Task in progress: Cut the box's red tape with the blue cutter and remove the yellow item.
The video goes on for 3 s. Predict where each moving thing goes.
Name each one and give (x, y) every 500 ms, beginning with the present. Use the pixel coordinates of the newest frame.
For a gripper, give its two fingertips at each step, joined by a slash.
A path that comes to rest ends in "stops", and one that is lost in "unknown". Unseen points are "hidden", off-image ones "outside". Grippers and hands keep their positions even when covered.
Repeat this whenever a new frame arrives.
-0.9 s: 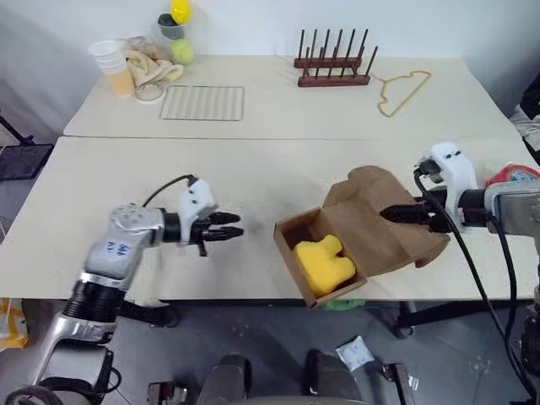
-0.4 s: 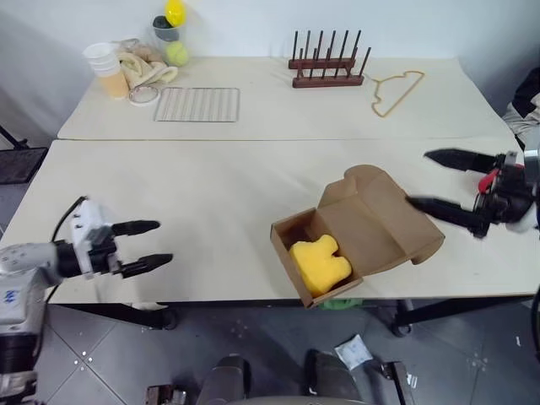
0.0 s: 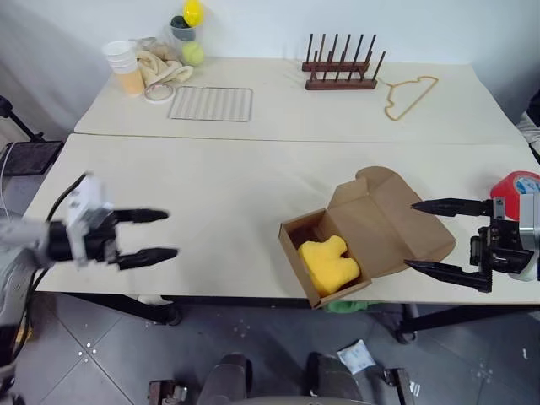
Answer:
brown cardboard box: (359, 235) (359, 235) (356, 225) (353, 214) (345, 197) (351, 199) (345, 197)
yellow sponge: (324, 265) (324, 265) (334, 218) (344, 171) (306, 112) (152, 211) (159, 197)
left gripper: (169, 215)/(178, 252) (313, 216)/(317, 254) (325, 183)/(329, 208) (338, 150)/(341, 162) (299, 105)/(301, 107) (142, 202)/(148, 208) (138, 171)/(168, 188)
right gripper: (410, 207)/(403, 262) (443, 216)/(432, 270) (433, 209)/(417, 260) (423, 202)/(402, 250) (403, 191)/(380, 235) (333, 186)/(316, 232) (348, 192)/(332, 239)

